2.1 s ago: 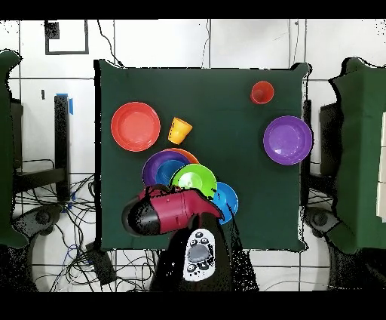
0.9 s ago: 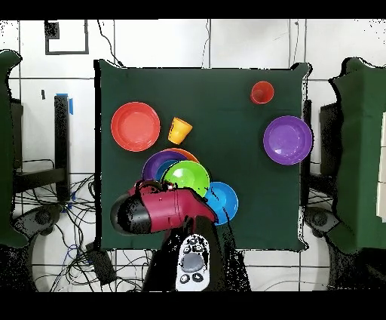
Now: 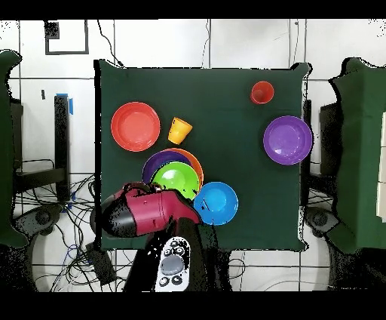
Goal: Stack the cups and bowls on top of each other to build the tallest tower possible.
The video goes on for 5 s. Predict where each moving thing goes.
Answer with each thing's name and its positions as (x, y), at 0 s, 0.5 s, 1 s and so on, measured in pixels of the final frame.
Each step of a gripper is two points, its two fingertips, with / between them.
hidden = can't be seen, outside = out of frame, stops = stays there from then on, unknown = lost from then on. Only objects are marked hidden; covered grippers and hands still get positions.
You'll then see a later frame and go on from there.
gripper: (152, 183)/(152, 183) (149, 190)/(149, 190) (151, 191)/(152, 191) (147, 191)/(159, 192) (149, 191)/(160, 192) (151, 185)/(163, 187) (151, 182)/(163, 184) (146, 177)/(159, 180) (160, 171)/(173, 175) (181, 170)/(194, 175) (193, 173)/(206, 177)

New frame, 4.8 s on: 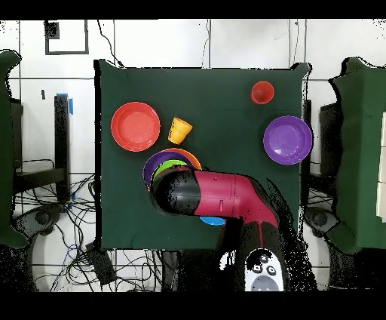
gripper: (190, 172)/(203, 176) (201, 177)/(213, 181) (227, 183)/(239, 188) (237, 188)/(249, 191) (230, 187)/(242, 189) (226, 188)/(238, 189) (223, 193)/(235, 193) (222, 196)/(233, 196) (221, 189)/(233, 189) (227, 175)/(239, 176) (229, 169)/(242, 169)

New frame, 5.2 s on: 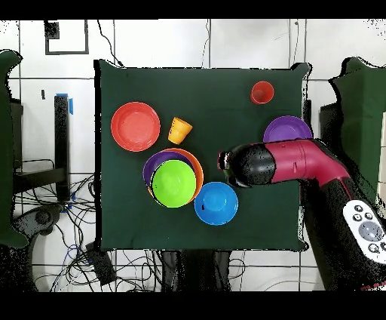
gripper: (229, 160)/(242, 161) (230, 148)/(242, 148) (233, 138)/(245, 139) (234, 126)/(246, 126) (234, 111)/(247, 112) (237, 104)/(249, 104) (241, 97)/(254, 97) (241, 87)/(254, 88) (242, 81)/(255, 81) (242, 75)/(255, 75) (245, 72)/(257, 72)

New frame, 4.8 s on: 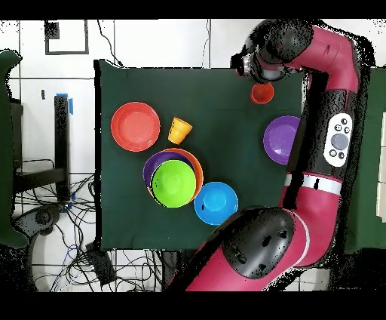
gripper: (243, 73)/(256, 73) (247, 70)/(259, 71) (249, 71)/(262, 71) (251, 76)/(263, 76) (247, 82)/(259, 82) (241, 87)/(253, 86) (239, 92)/(250, 92) (241, 92)/(253, 91) (247, 89)/(259, 88) (251, 89)/(263, 87) (253, 95)/(264, 92)

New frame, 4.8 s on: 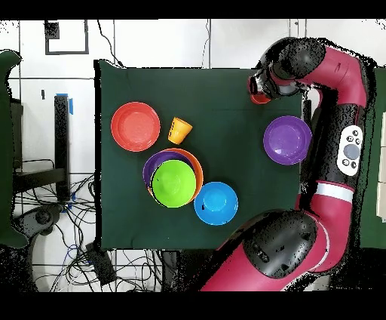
gripper: (253, 92)/(264, 90) (250, 98)/(261, 96) (251, 98)/(262, 96) (253, 101)/(264, 99) (255, 104)/(266, 102) (263, 103)/(266, 102) (268, 101)/(268, 101) (267, 101)/(267, 101) (258, 112)/(258, 112) (255, 122)/(255, 122) (254, 129)/(254, 129)

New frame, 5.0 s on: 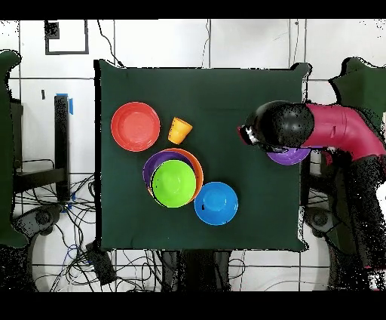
red cup: hidden (257, 137) (250, 150) (242, 165) (232, 179) (220, 183) (218, 186) (214, 190) (208, 194) (201, 195) (192, 197)
gripper: (254, 128)/(254, 128) (251, 145)/(251, 145) (244, 157)/(244, 157) (234, 168)/(234, 168) (224, 183)/(224, 183) (211, 186)/(211, 186) (208, 187)/(208, 187) (206, 193)/(206, 193) (198, 196)/(198, 196) (192, 197)/(192, 197) (183, 199)/(183, 199)

